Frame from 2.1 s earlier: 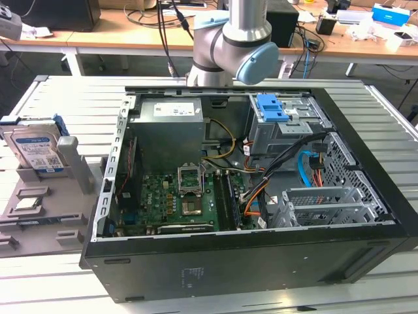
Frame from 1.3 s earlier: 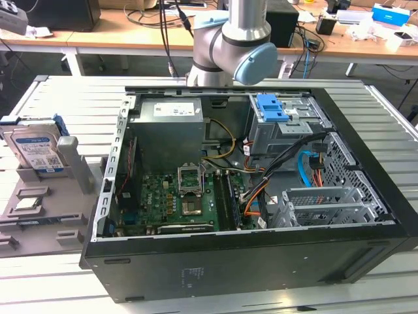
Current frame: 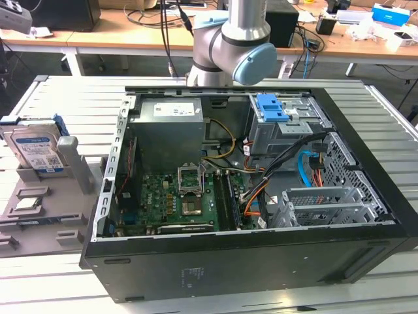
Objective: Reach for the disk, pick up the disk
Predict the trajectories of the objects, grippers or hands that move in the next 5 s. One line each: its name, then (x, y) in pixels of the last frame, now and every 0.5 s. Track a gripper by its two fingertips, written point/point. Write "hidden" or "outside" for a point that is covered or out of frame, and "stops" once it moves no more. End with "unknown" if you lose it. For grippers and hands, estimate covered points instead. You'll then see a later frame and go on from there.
black two-finger gripper: outside (0, 119)/(7, 104) (0, 120)/(7, 105) (0, 121)/(8, 106) (0, 122)/(9, 107) (0, 123)/(9, 108) (0, 125)/(11, 110) (2, 128)/(13, 111) (5, 131)/(16, 114) (8, 134)/(18, 117) (10, 137)/(20, 120)

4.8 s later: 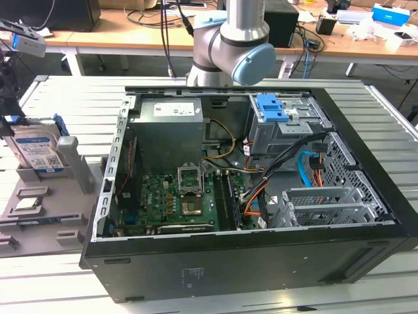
black two-finger gripper: (9, 135)/(20, 118) (12, 138)/(22, 121) (13, 141)/(23, 124) (15, 142)/(24, 125) (16, 144)/(25, 127) (17, 146)/(27, 129) (18, 147)/(27, 131) (20, 146)/(24, 136) stops

